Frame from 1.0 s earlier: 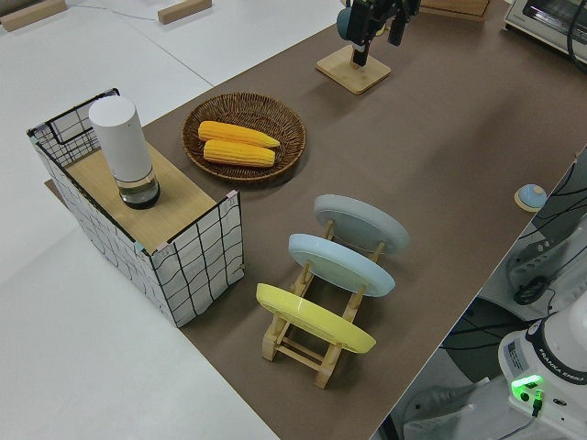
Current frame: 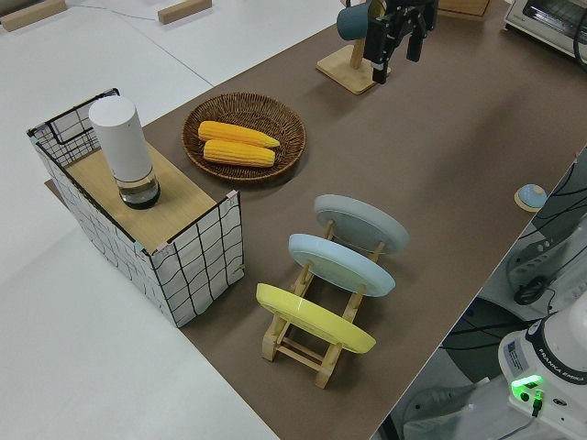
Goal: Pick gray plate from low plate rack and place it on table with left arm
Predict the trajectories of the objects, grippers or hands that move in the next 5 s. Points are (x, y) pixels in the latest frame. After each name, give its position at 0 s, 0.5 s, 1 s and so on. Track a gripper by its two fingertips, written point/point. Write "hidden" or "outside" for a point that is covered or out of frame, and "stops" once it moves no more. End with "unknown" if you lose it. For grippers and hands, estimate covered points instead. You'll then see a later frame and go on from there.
gray plate: (361, 224) (361, 224) (361, 224) (361, 224) (361, 224) (362, 223) (366, 216) (385, 181) (403, 159) (419, 151) (435, 143)
black robot gripper: (380, 82)/(413, 60) (367, 124)/(399, 99) (355, 165)/(384, 138) (353, 187)/(376, 164) (354, 207)/(368, 188) (354, 224)/(362, 210) (358, 215)/(364, 204) (376, 177)/(381, 168) (393, 155)/(397, 146) (406, 150)/(411, 140) (420, 144)/(425, 135)

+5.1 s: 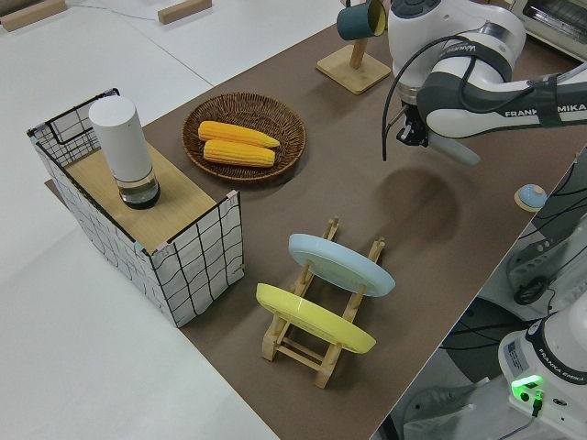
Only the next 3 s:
gray plate: (439, 141) (436, 160) (434, 170) (433, 177) stops
black robot gripper: (424, 143)/(428, 134) (417, 164)/(421, 154) (406, 177)/(419, 159) (393, 188)/(417, 159) (389, 154)/(417, 128) (385, 118)/(417, 94) (382, 81)/(417, 60)

